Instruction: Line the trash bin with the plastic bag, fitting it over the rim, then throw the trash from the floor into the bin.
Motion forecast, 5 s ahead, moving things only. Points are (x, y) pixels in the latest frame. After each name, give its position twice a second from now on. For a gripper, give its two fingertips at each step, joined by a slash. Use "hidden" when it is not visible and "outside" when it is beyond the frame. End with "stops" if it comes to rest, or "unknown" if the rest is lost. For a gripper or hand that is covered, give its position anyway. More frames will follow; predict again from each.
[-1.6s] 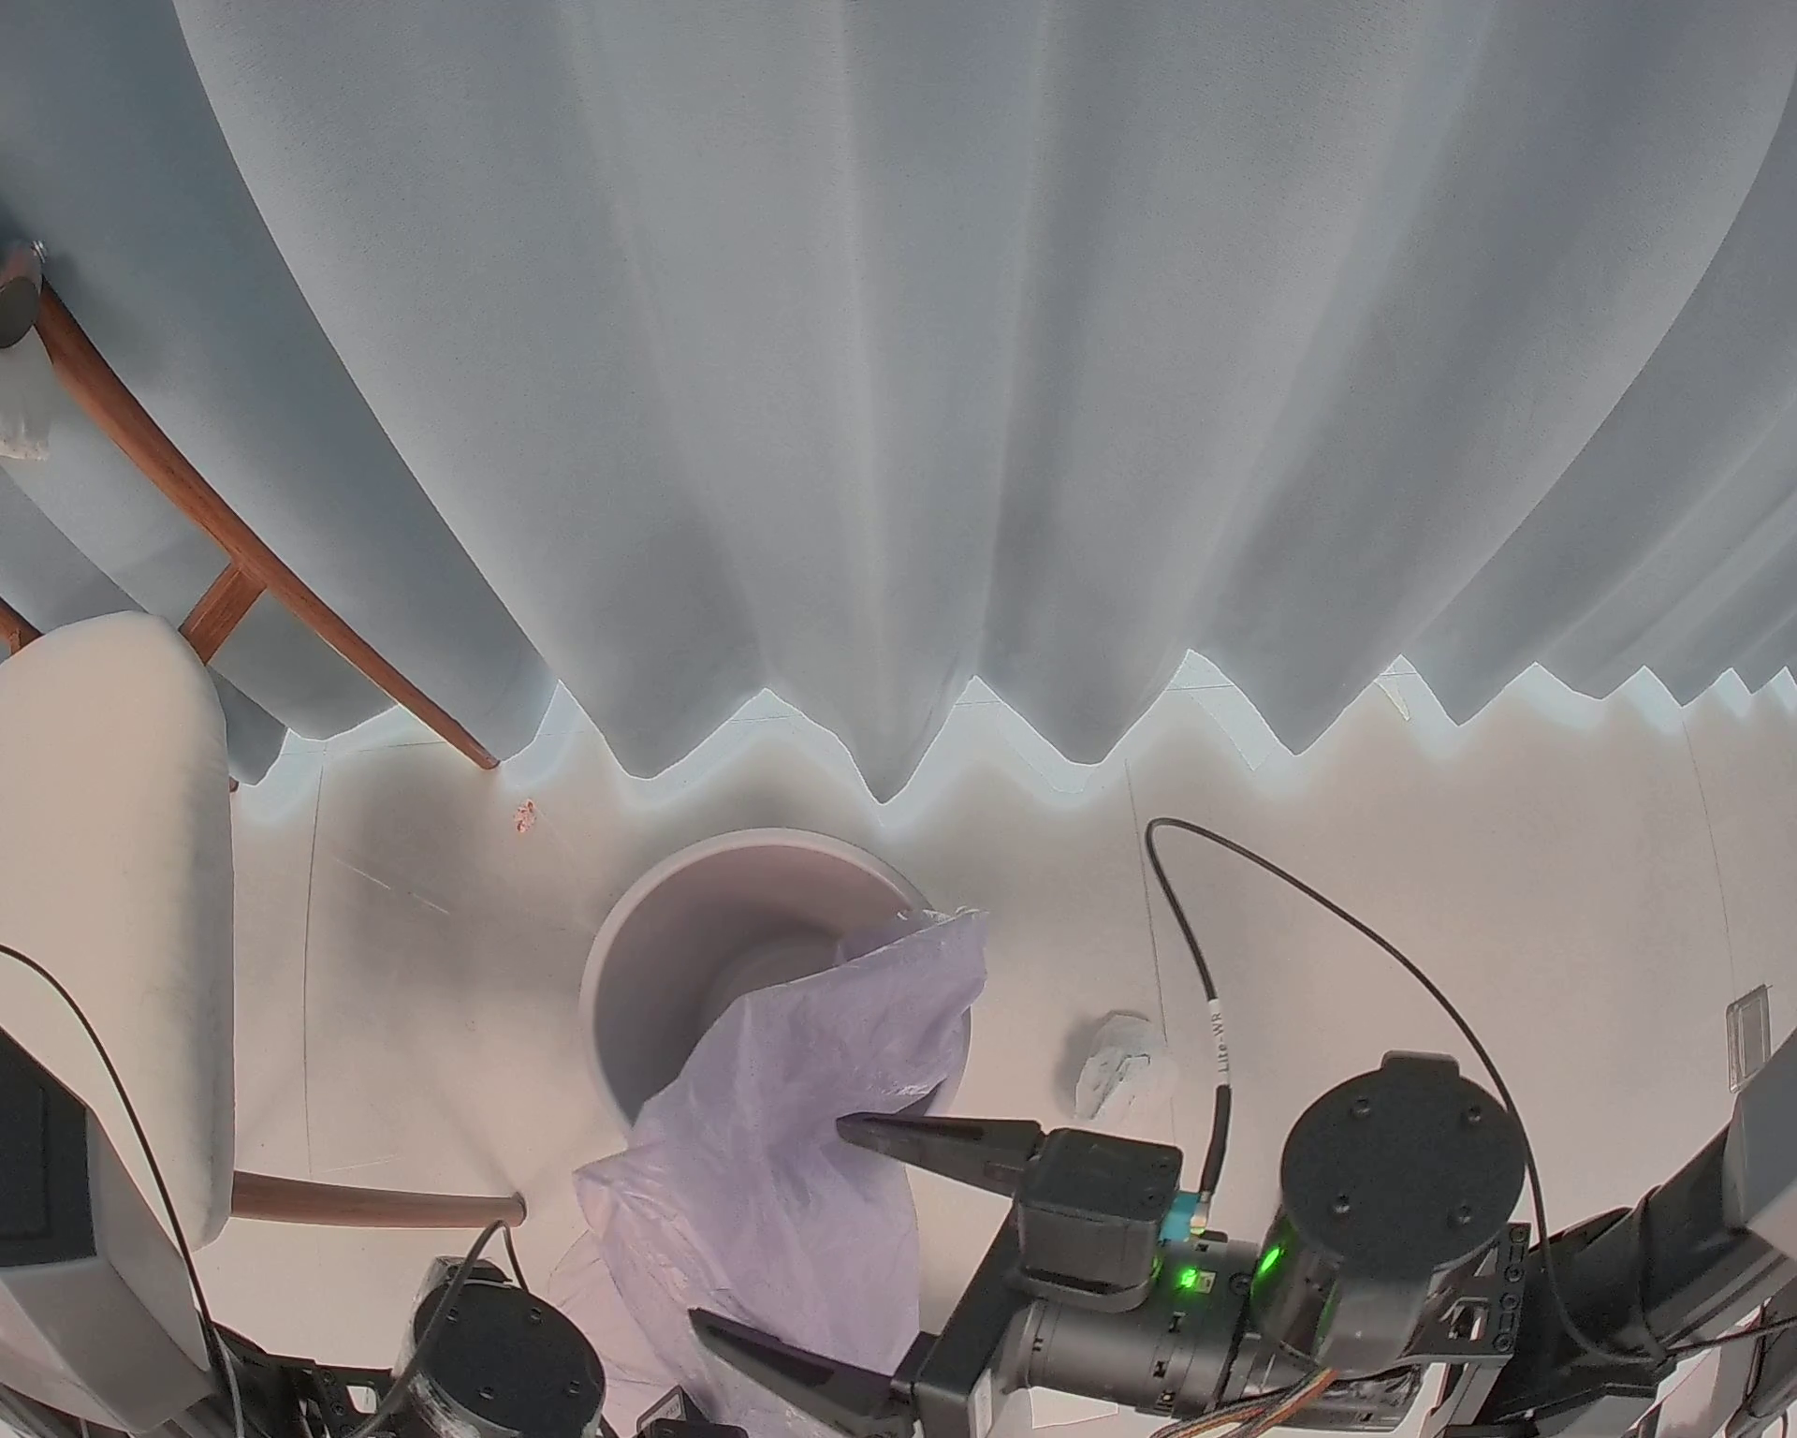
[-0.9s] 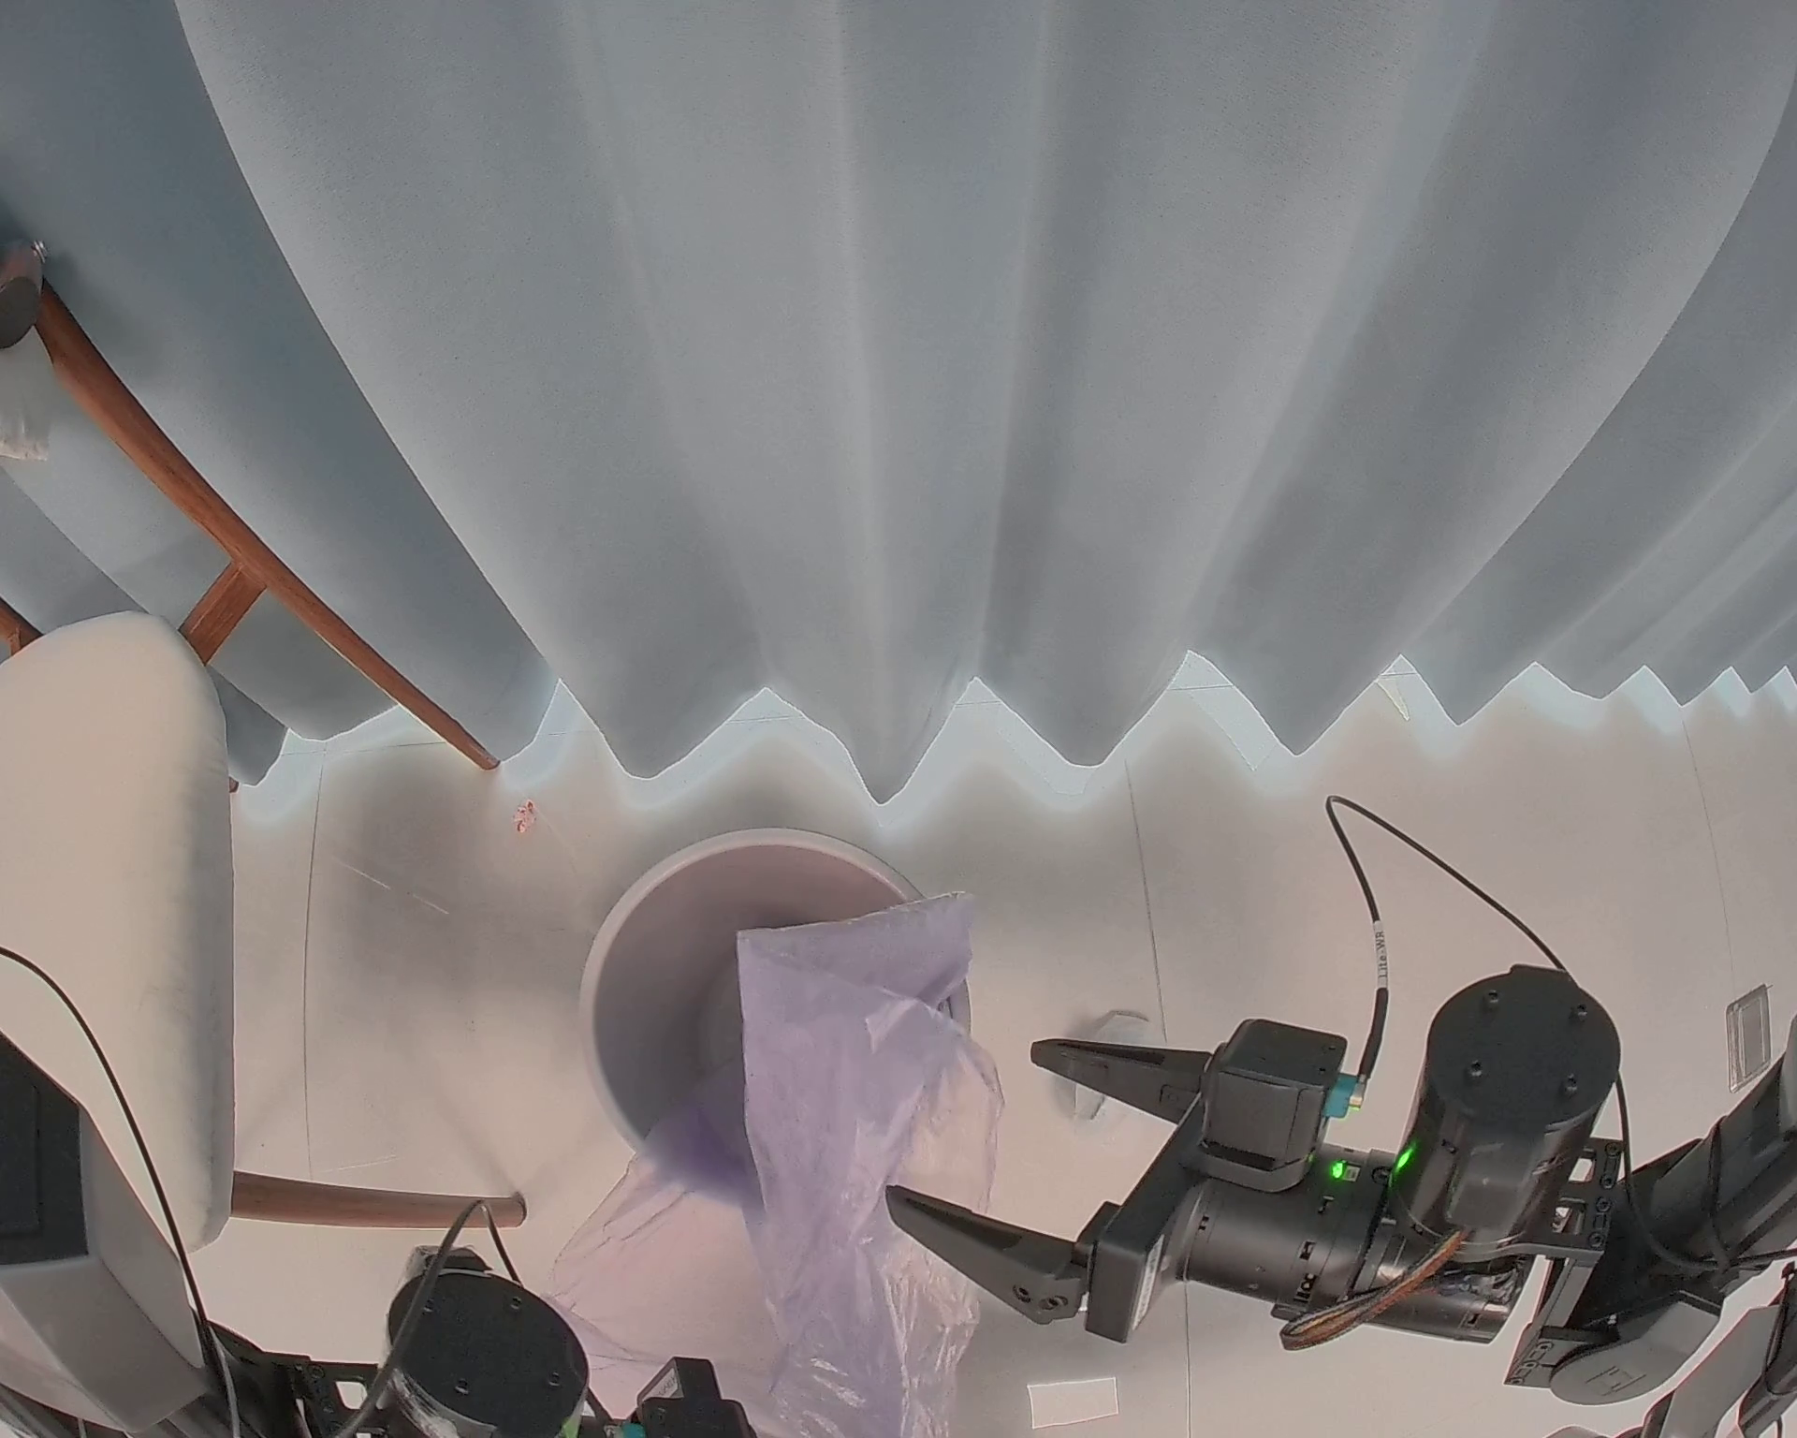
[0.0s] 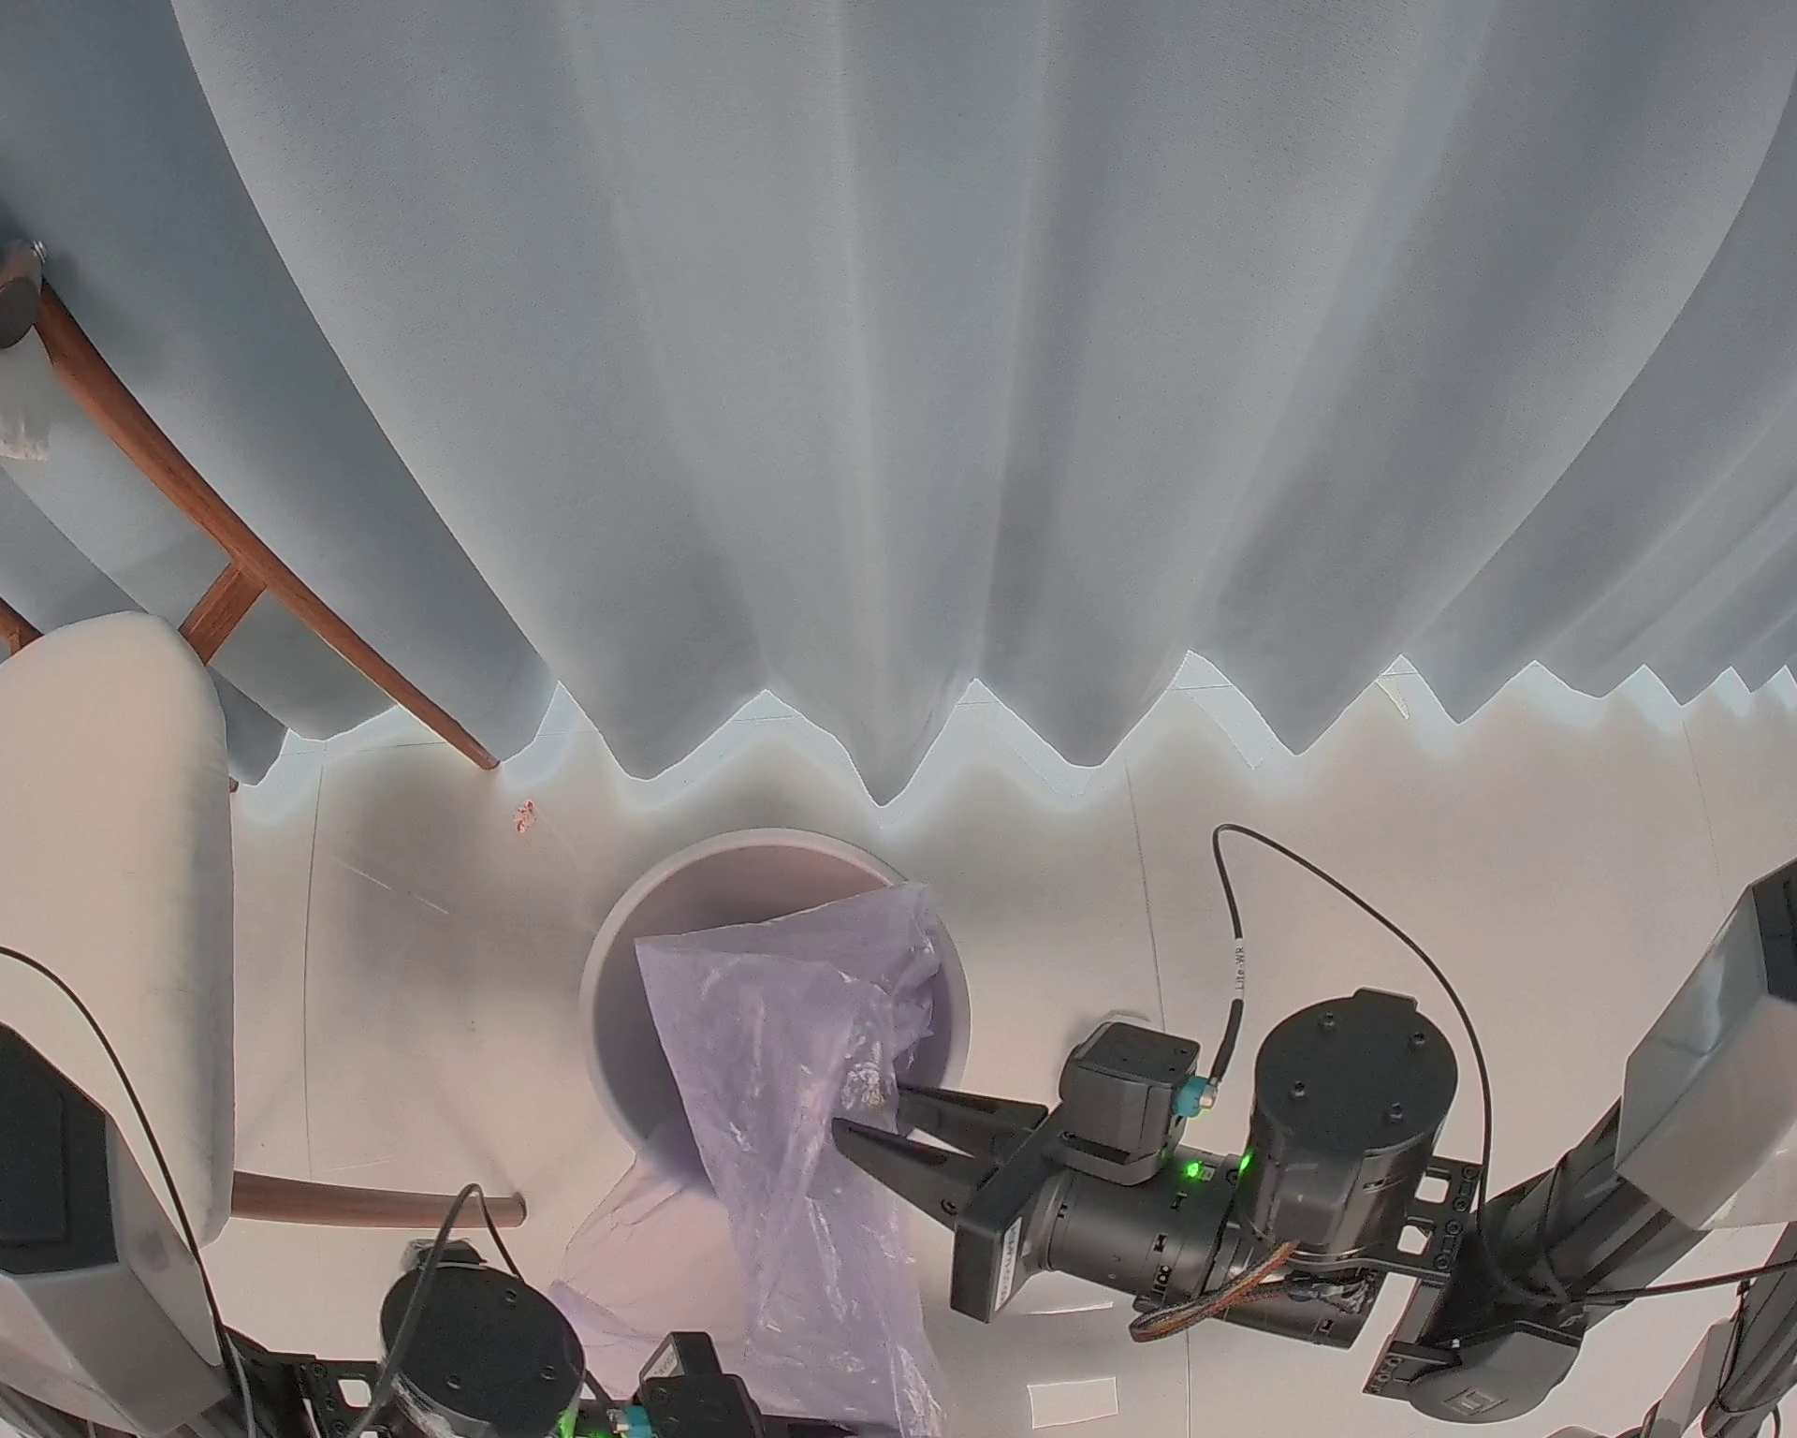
purple plastic bag: (786, 1174) (802, 1112) (821, 1056) (849, 1029) (847, 1006) (839, 977) (845, 959) (870, 1000) (931, 1012) (955, 1017) (949, 1028)
robot's left gripper: (892, 1436)/outside (895, 1330)/(901, 1338) (890, 1225)/(898, 1233) (870, 1147)/(878, 1155) (796, 1003)/(805, 1009) (778, 930)/(786, 934) (749, 922)/(802, 951) (631, 859)/(774, 924) (643, 980)/(745, 1089) (659, 1135)/(725, 1291) (705, 1175)/(770, 1325)
robot's right gripper: (846, 1134)/(882, 1105) (873, 1060)/(880, 1057) (979, 1062)/(985, 1058) (1051, 983)/(1055, 981) (1069, 997)/(1072, 995) (1077, 882)/(1080, 882) (1095, 818)/(1099, 819) (1175, 778)/(1177, 780) (1221, 756)/(1222, 758) (1213, 763)/(1214, 764) (1204, 777)/(1205, 779)

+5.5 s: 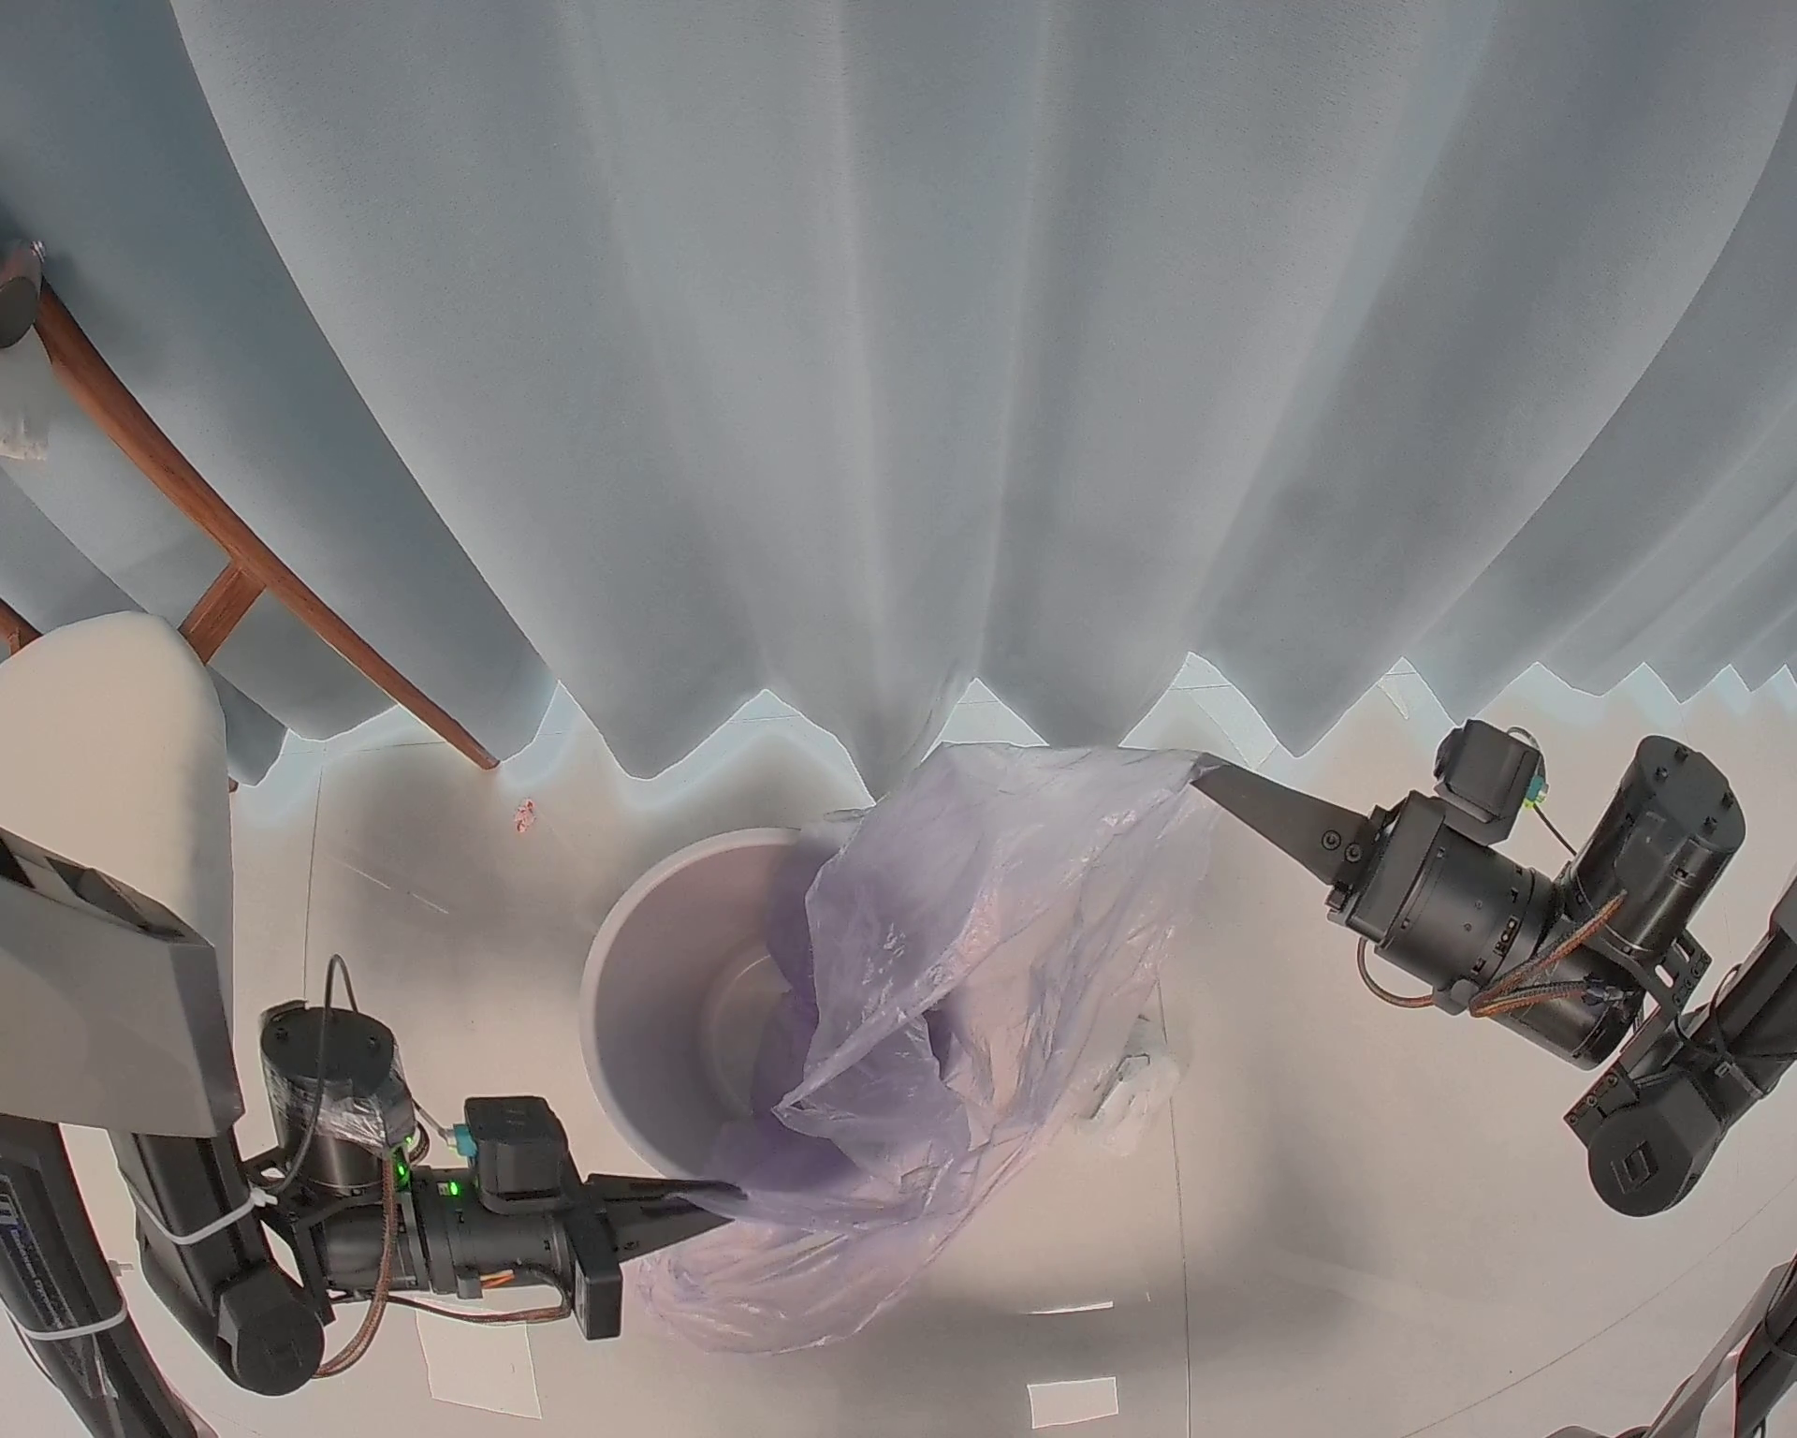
purple plastic bag: (946, 1034) (922, 998) (898, 962) (887, 931) (878, 890) (858, 856) (840, 856) (800, 899) (707, 955) (722, 941) (761, 953)
robot's left gripper: (735, 1200)/(738, 1206) (662, 922)/(667, 926) (666, 779)/(669, 779) (641, 659)/(642, 657) (626, 584)/(627, 579) (570, 547)/(570, 543) (586, 610)/(589, 607) (602, 752)/(606, 751) (546, 730)/(550, 730) (546, 754)/(550, 755) (583, 813)/(588, 814)
robot's right gripper: (1203, 783)/(1204, 784) (1177, 828)/(1178, 829) (1126, 882)/(1128, 882) (1123, 887)/(1125, 888) (1118, 863)/(1119, 864) (1098, 839)/(1100, 842) (1049, 689)/(1051, 694) (898, 780)/(901, 783) (667, 972)/(673, 974) (725, 990)/(731, 992) (880, 865)/(883, 868)

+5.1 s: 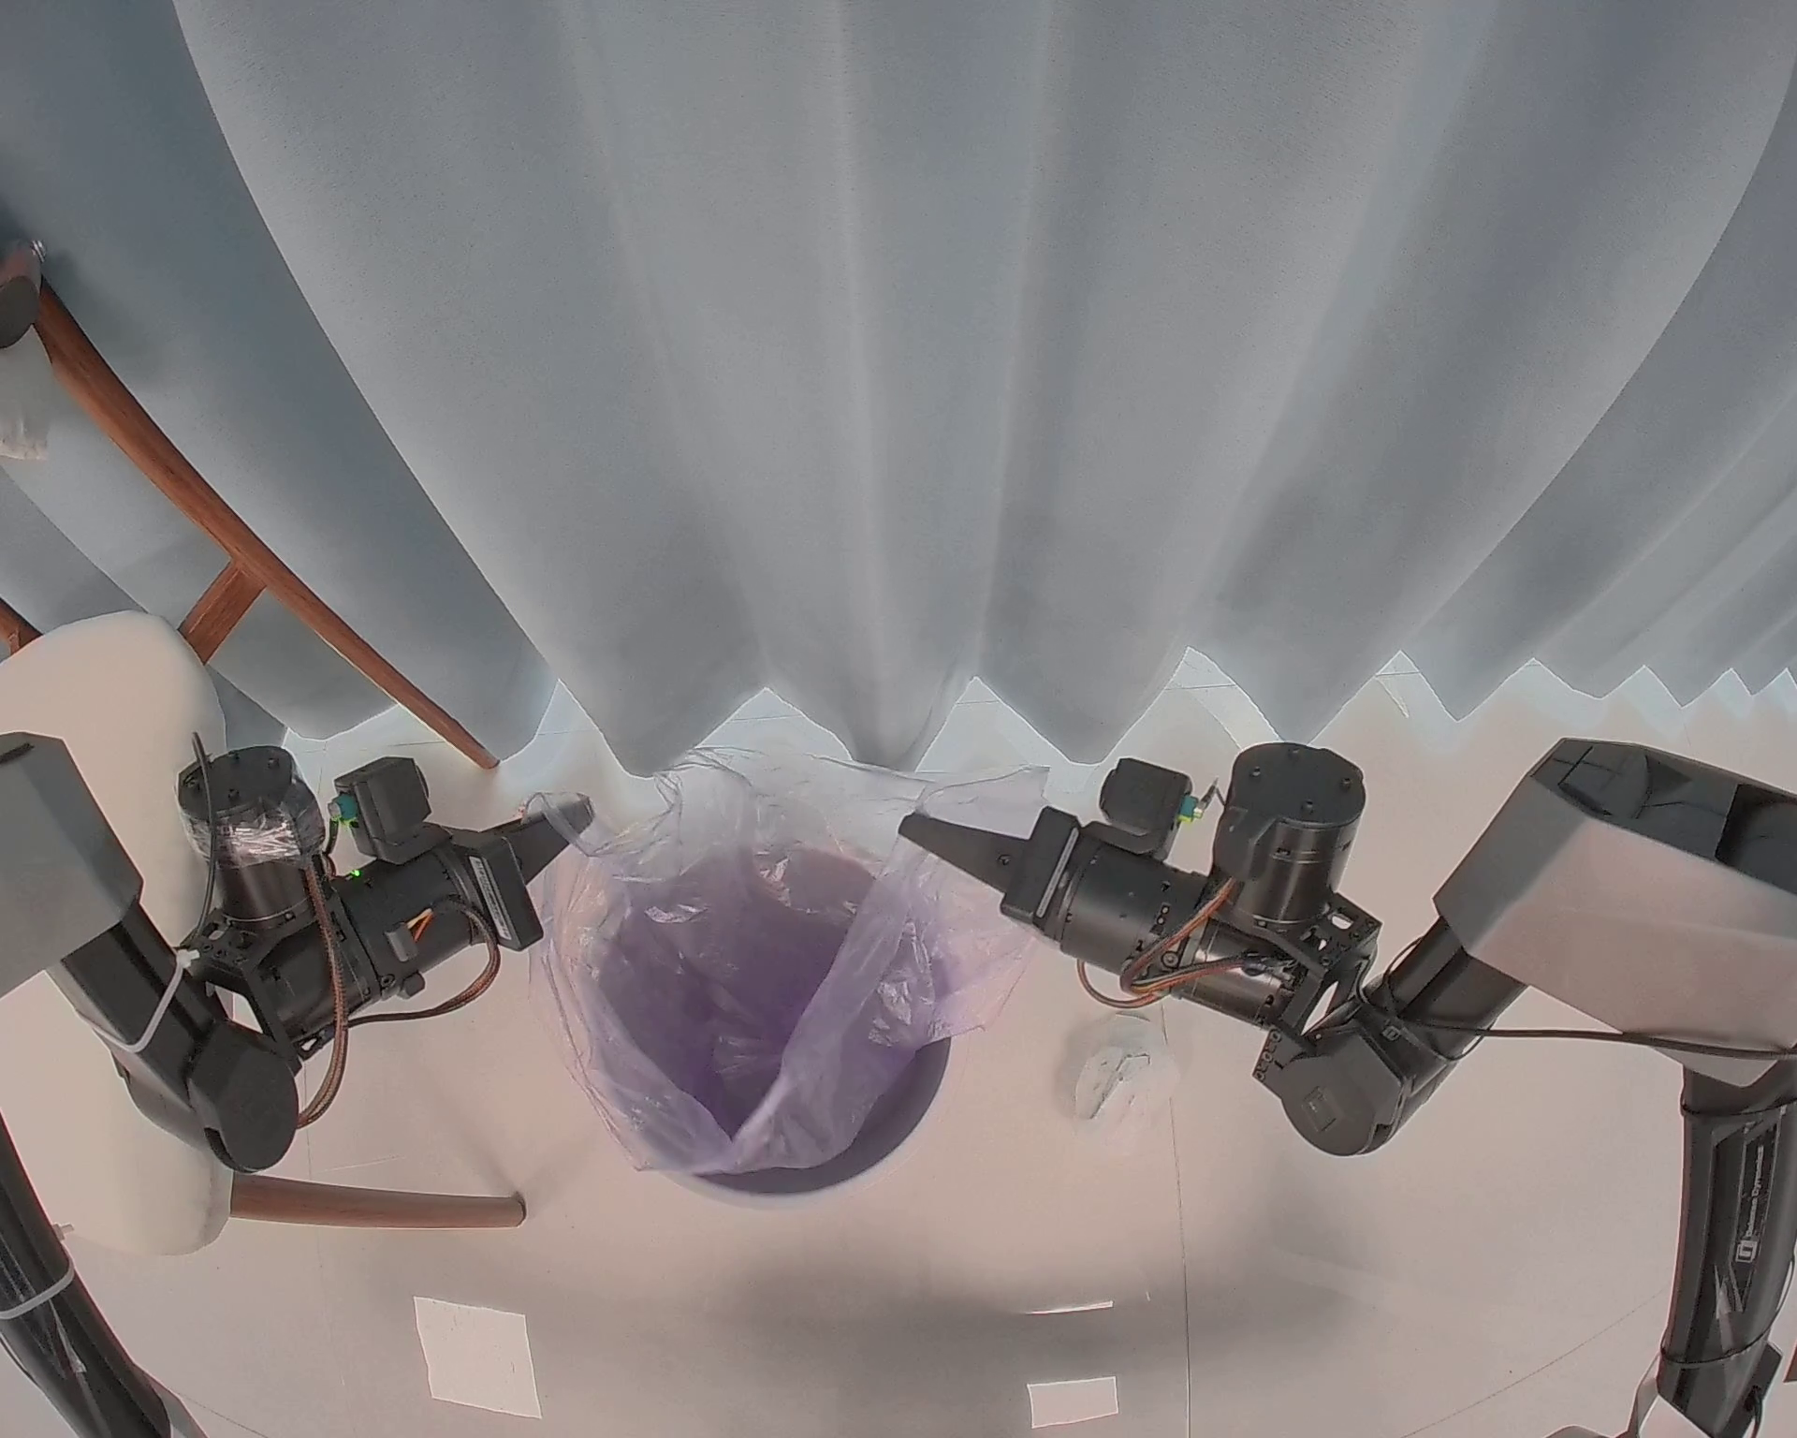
purple plastic bag: (769, 955) (784, 930) (790, 946) (796, 948) (803, 935) (761, 923) (754, 918) (801, 924) (820, 930) stops
robot's left gripper: (581, 810)/(586, 811) (583, 826)/(587, 826) (602, 855)/(607, 856) (609, 871)/(614, 872) (585, 889)/(590, 889) (541, 988)/(547, 989) (549, 997)/(556, 999) (621, 1001)/(628, 1002) (639, 1046)/(646, 1047) (606, 976)/(613, 977) (606, 972)/(612, 973)
robot's right gripper: (912, 834)/(916, 837) (1012, 764)/(1021, 774) (839, 907)/(936, 954) (791, 971)/(855, 984) (950, 991)/(957, 993) (891, 761)/(897, 764) (932, 746)/(938, 749) (1089, 872)/(1094, 875) (1071, 1044)/(1076, 1045) (954, 1102)/(965, 1103) (960, 1068)/(1041, 1096)

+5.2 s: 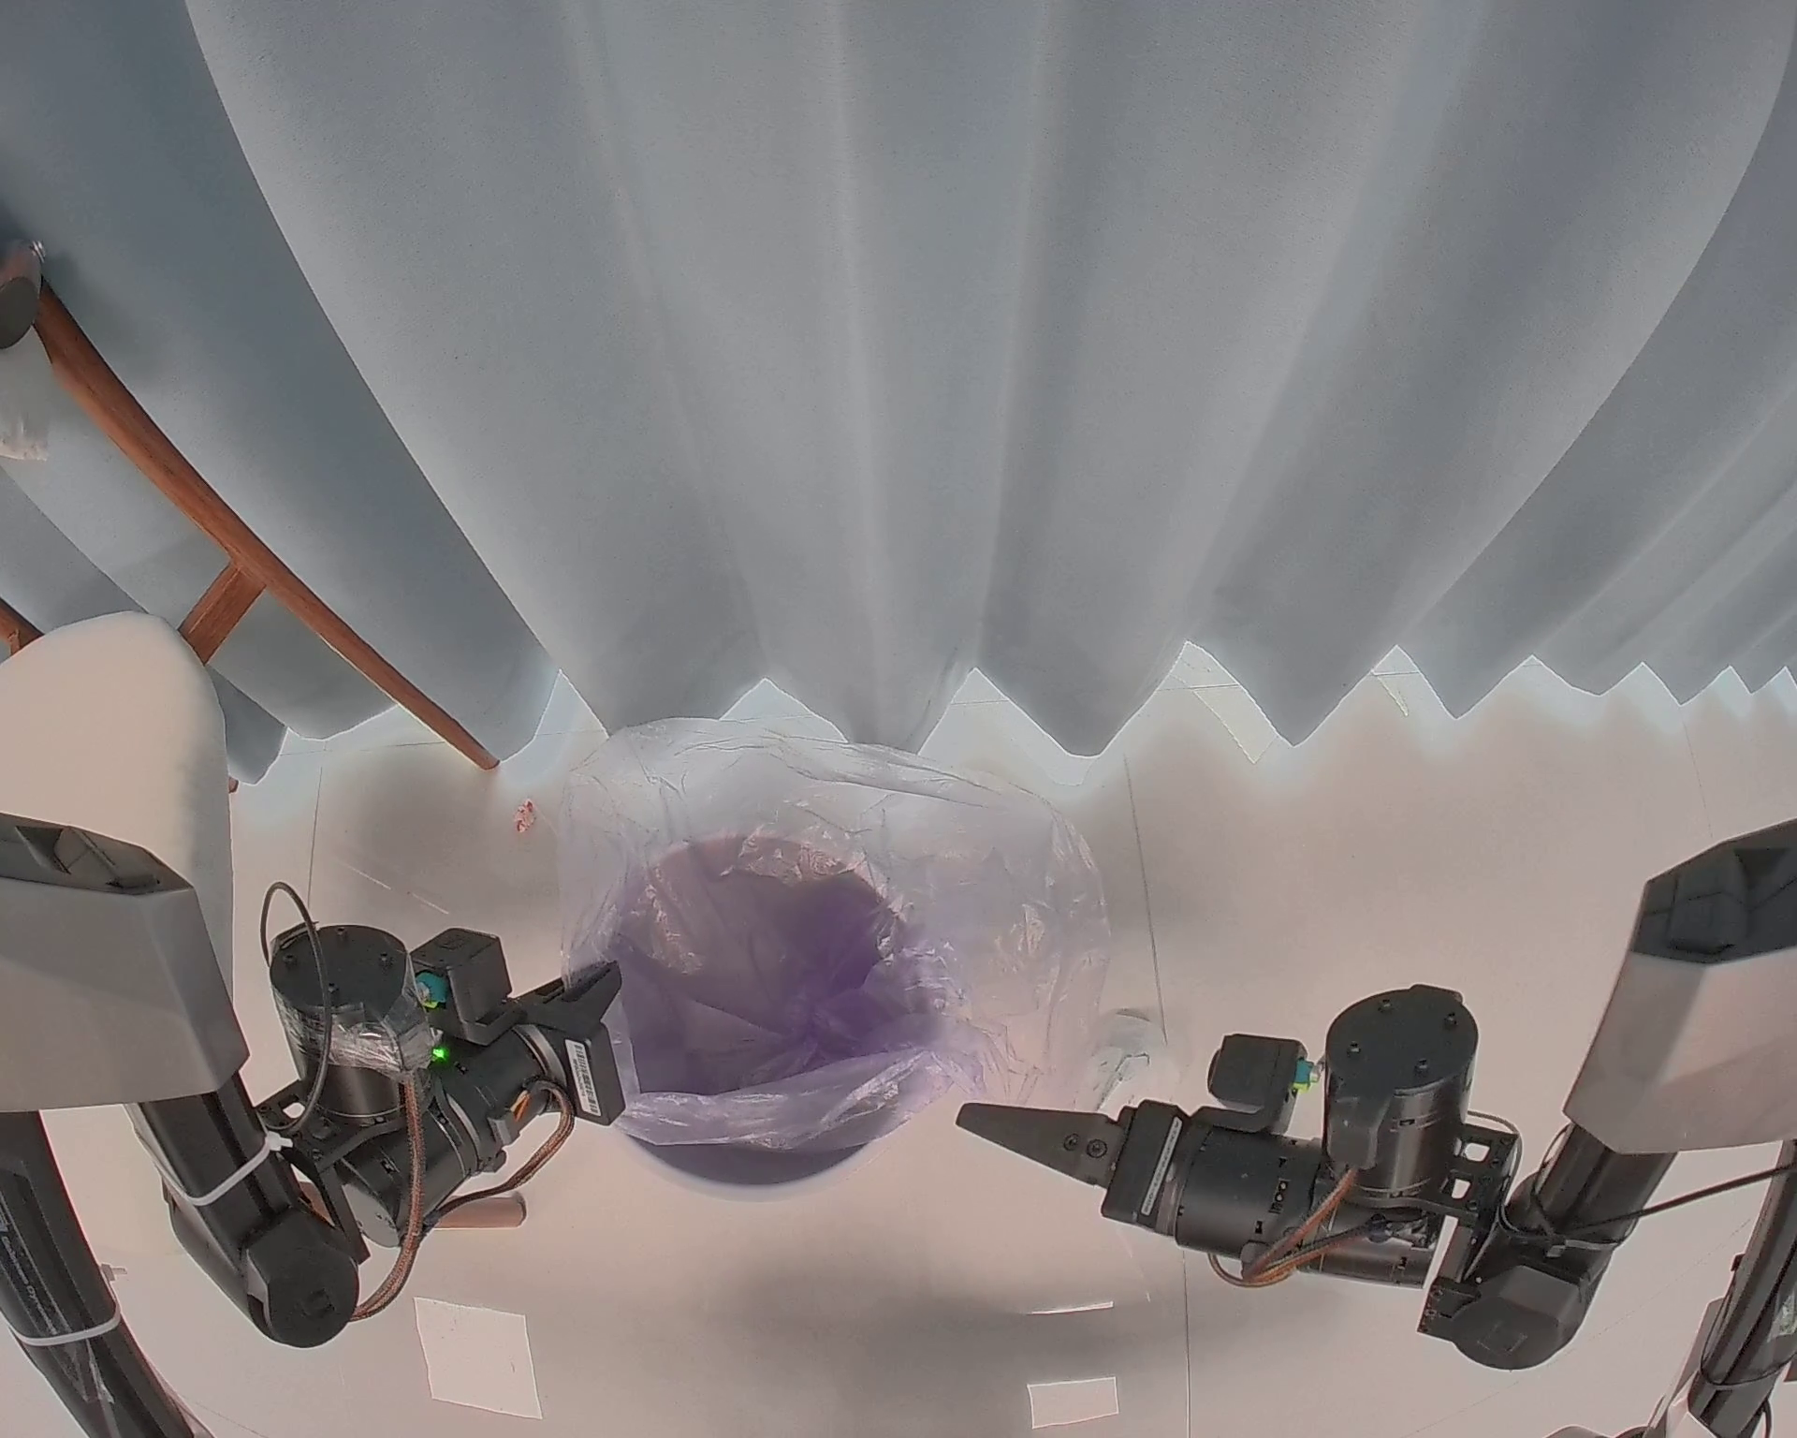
purple plastic bag: (820, 944) (816, 942) (814, 940) (813, 937) (806, 936) (811, 951) (822, 961) (833, 970) (837, 971) (809, 939) (786, 926)
robot's left gripper: (606, 975)/(613, 976) (604, 969)/(611, 971) (606, 965)/(613, 967) (606, 969)/(613, 971) (529, 877)/(670, 902) (461, 892)/(595, 917) (484, 853)/(611, 881) (582, 862)/(703, 898) (647, 861)/(682, 870) (546, 950)/(552, 951) (475, 1024)/(480, 1025)
robot's right gripper: (971, 1120)/(1057, 1158) (800, 1110)/(893, 1175) (724, 1068)/(814, 1148) (767, 1073)/(774, 1079) (794, 1122)/(800, 1126) (838, 1172)/(844, 1173) (884, 1227)/(890, 1226) (893, 1226)/(899, 1224) (889, 1224)/(895, 1222) (954, 1092)/(959, 1091) (1029, 923)/(1034, 923)

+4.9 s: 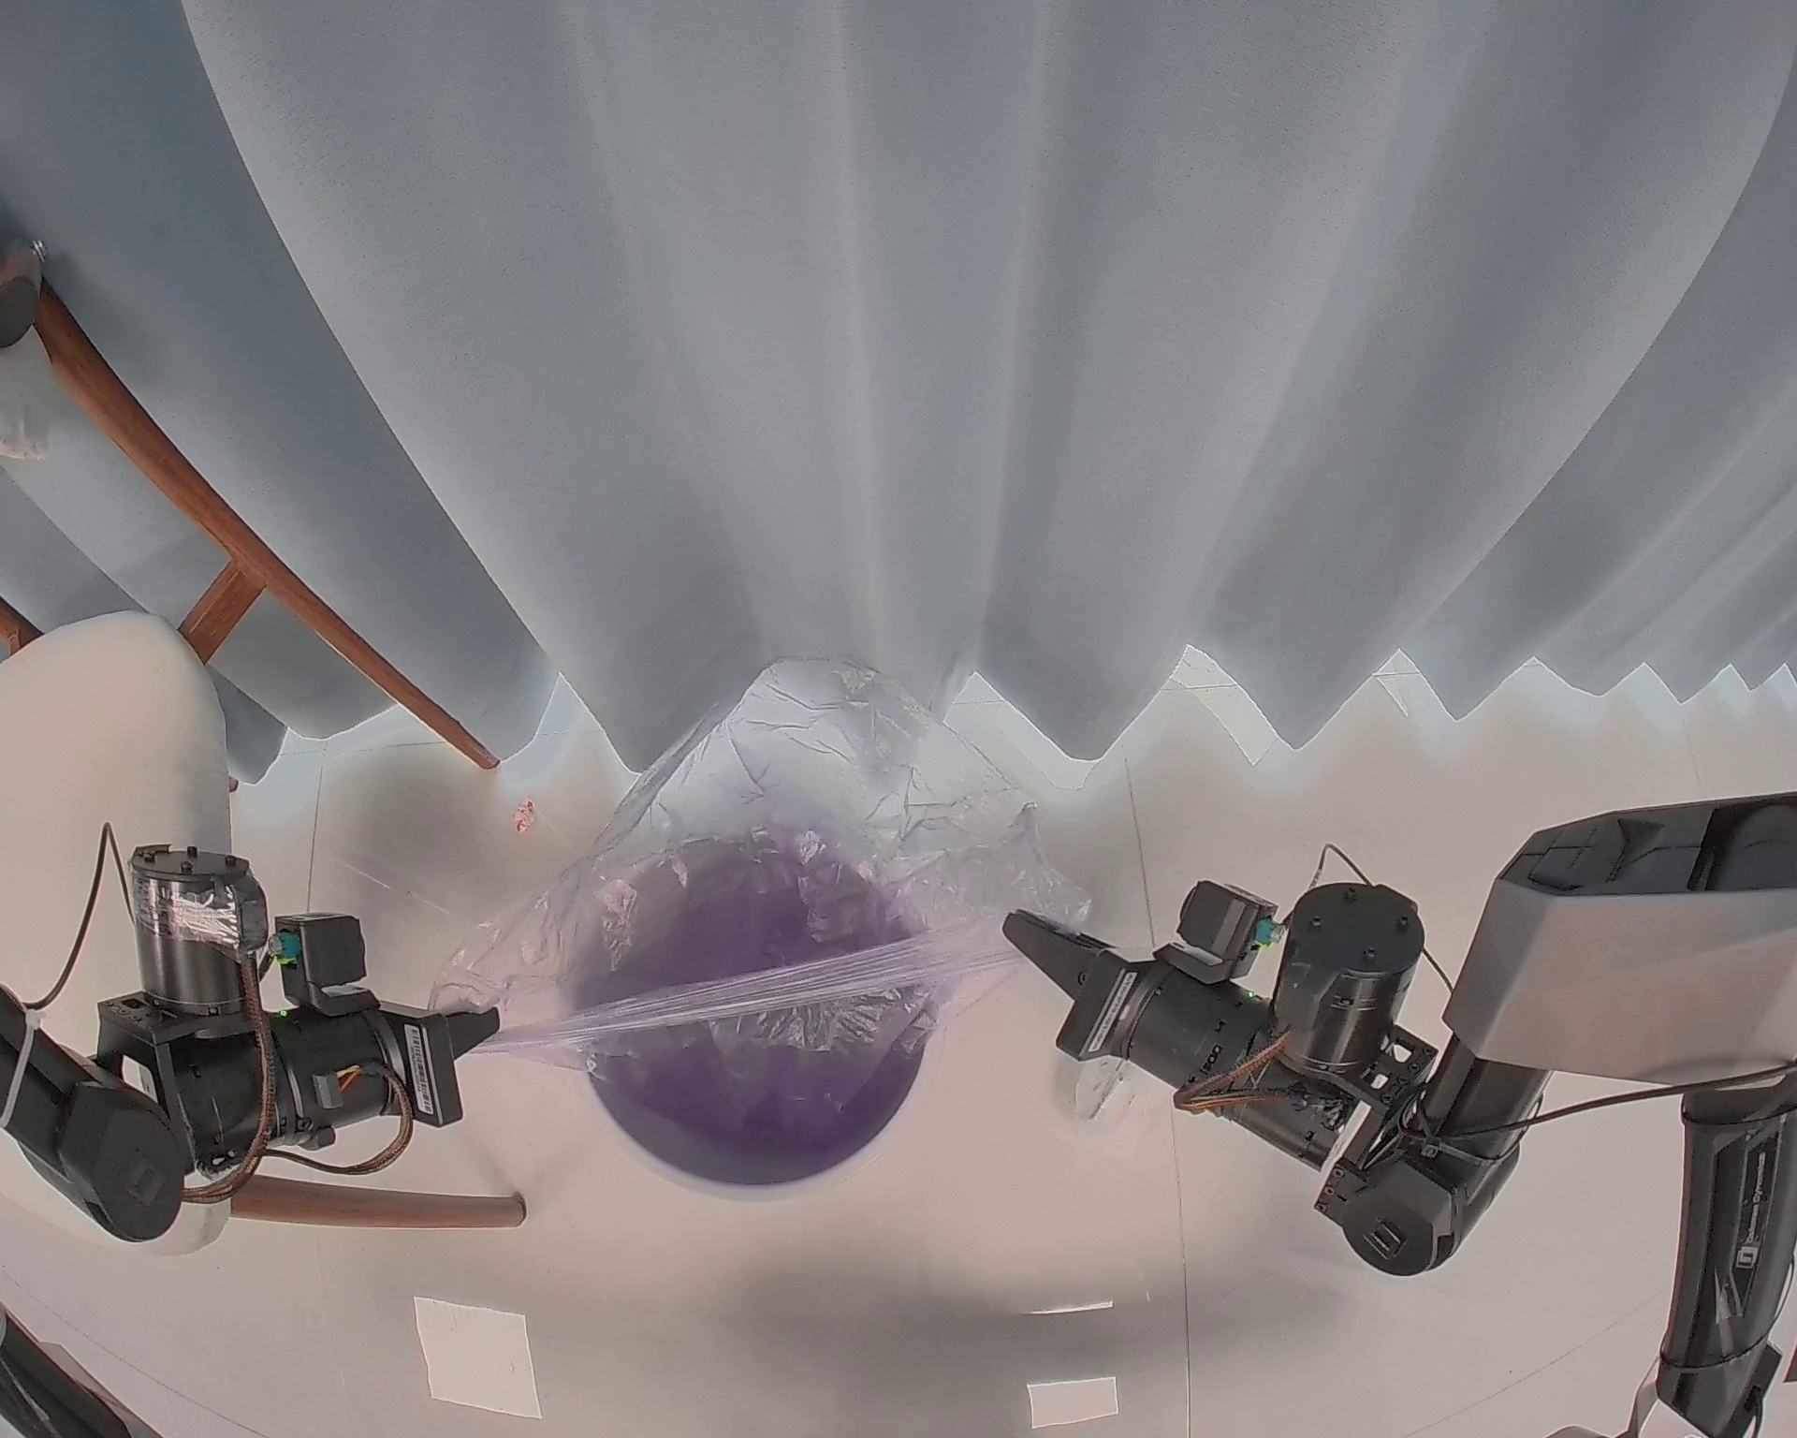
purple plastic bag: (786, 913) (786, 977) (781, 1028) (771, 1070) (776, 1083) (784, 1086) (791, 1084) (785, 1080) stops
robot's left gripper: (480, 1018)/(485, 1019) (481, 1123)/(487, 1124) (497, 1207)/(502, 1209) (514, 1211)/(519, 1213) (499, 1196)/(504, 1197) (454, 1184)/(555, 1217) (460, 1119)/(585, 1156) (437, 975)/(577, 1010) (346, 982)/(421, 998) (377, 1334)/(478, 1435) (399, 1276)/(488, 1403)
robot's right gripper: (1025, 927)/(1030, 927) (1018, 1062)/(1023, 1062) (984, 1208)/(990, 1206) (997, 1180)/(1003, 1179) (1030, 1112)/(1036, 1112) (1019, 1150)/(1109, 1146) (1003, 1216)/(1115, 1201) (980, 1203)/(1091, 1188) (941, 1164)/(1040, 1126) (935, 1174)/(1033, 1134) (935, 1180)/(1035, 1147)

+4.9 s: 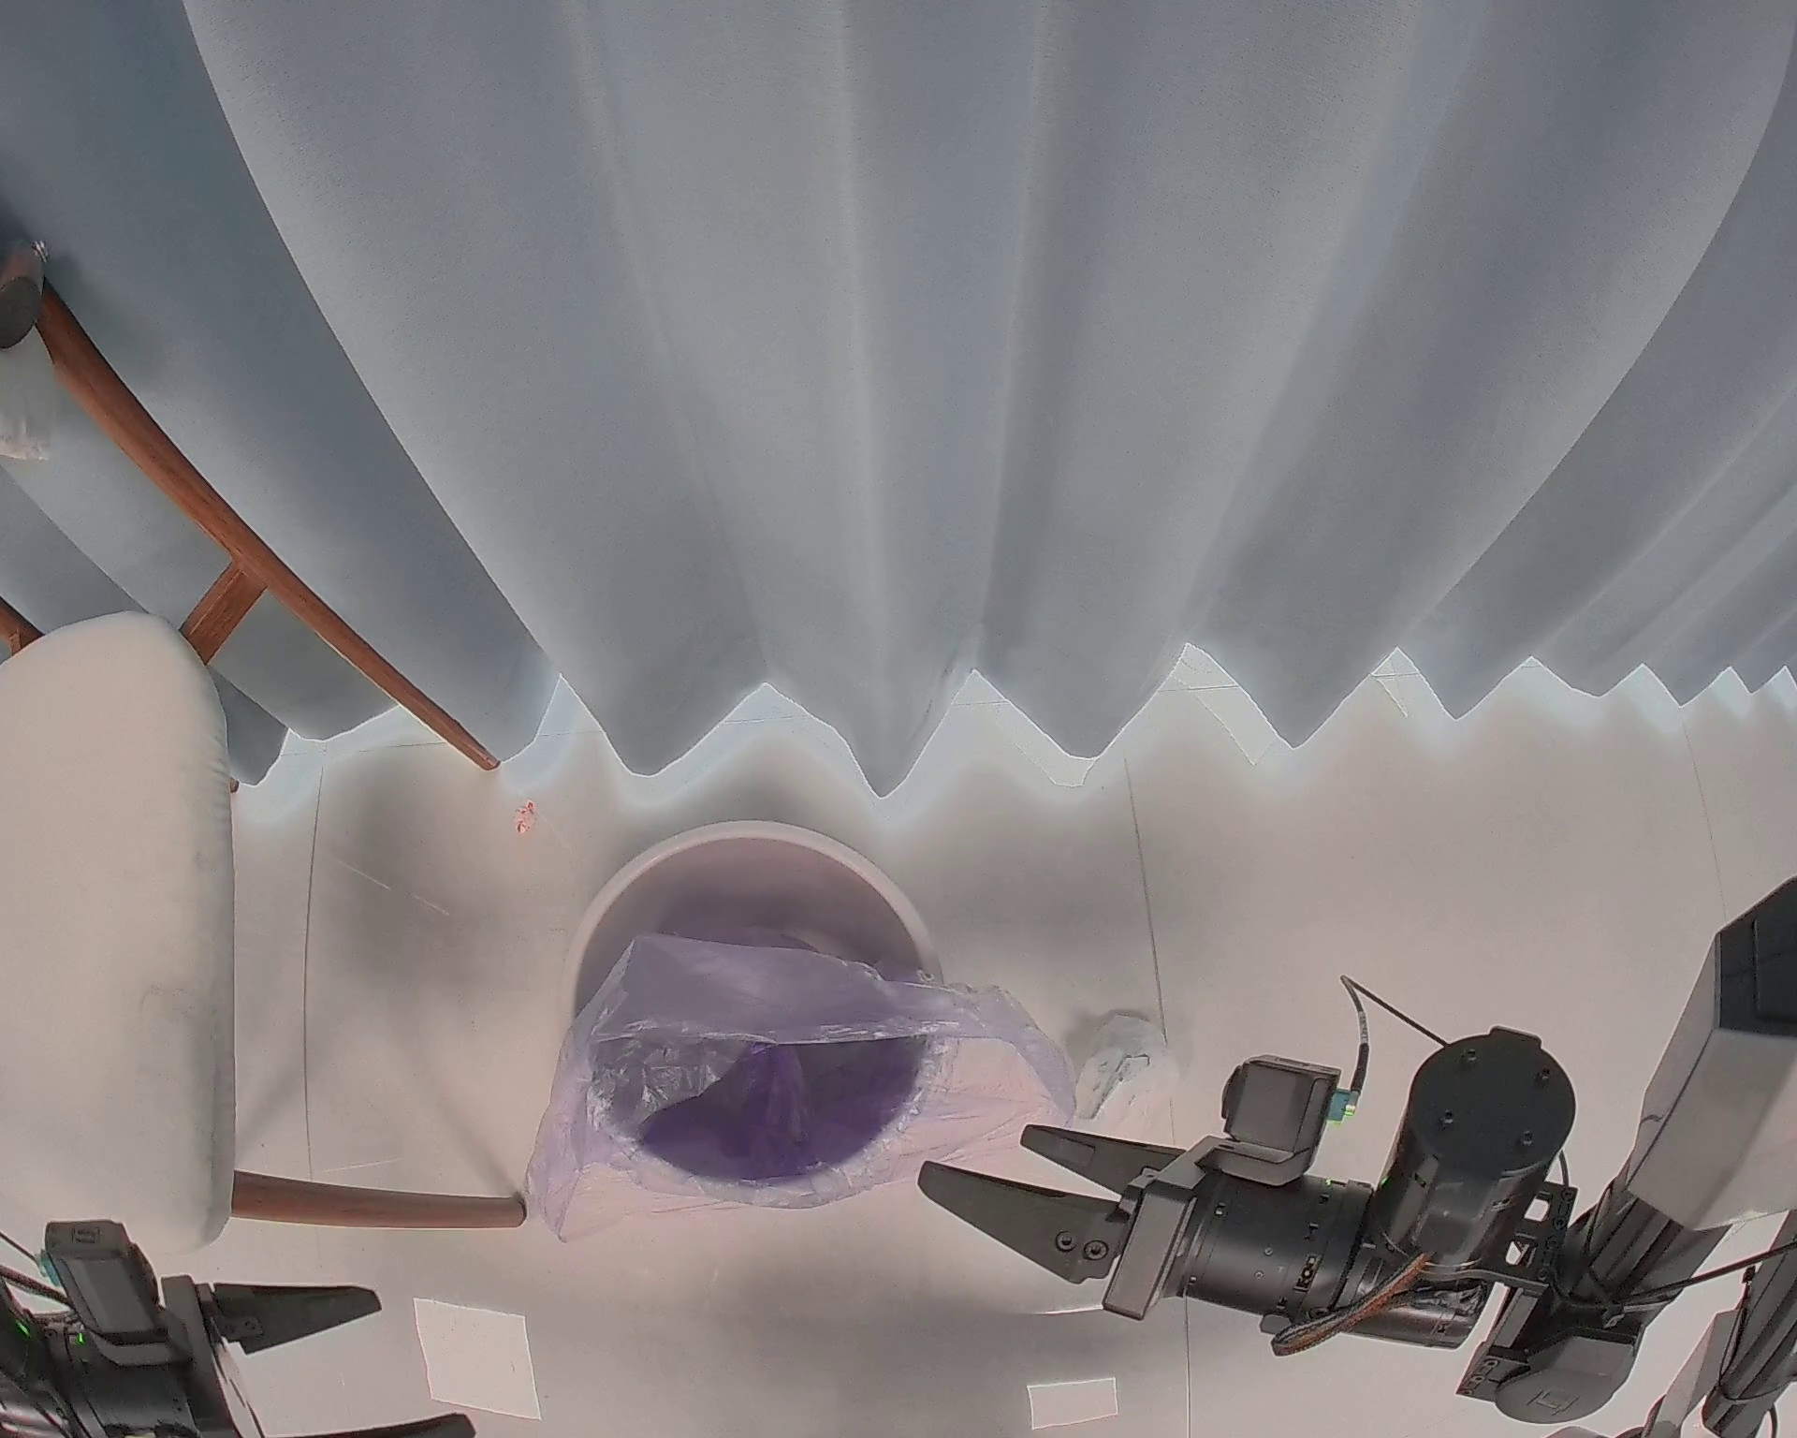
purple plastic bag: (775, 1076) (775, 1076) (774, 1076) (772, 1076) (769, 1062) (773, 1044) (781, 1029) (801, 1031) (834, 1074) (864, 1135) (870, 1146)
round lavender trash bin: (753, 1008) (753, 1008) (753, 1008) (753, 1008) (753, 1008) (762, 1007) (773, 1011) (796, 1027) (836, 1068) (864, 1128) (870, 1137)
robot's left gripper: (375, 1304)/(463, 1429) (600, 1308)/(726, 1360) (652, 1264)/(793, 1278) (631, 991)/(726, 985) (574, 965)/(638, 1015) (598, 1029)/(660, 1128) (569, 874)/(615, 910) (612, 878)/(680, 882) (634, 1016)/(736, 1084) (560, 1053)/(700, 1112) (676, 999)/(837, 1049)
robot's right gripper: (935, 1182)/(1035, 1146) (929, 1197)/(1028, 1175) (891, 1235)/(1003, 1223) (843, 1143)/(960, 1157) (858, 1013)/(974, 1056) (862, 949)/(969, 981) (914, 1024)/(931, 1025) (950, 1011)/(968, 1012) (988, 1024)/(1006, 1025) (1015, 1074)/(1033, 1071) (1028, 1083)/(1047, 1080)

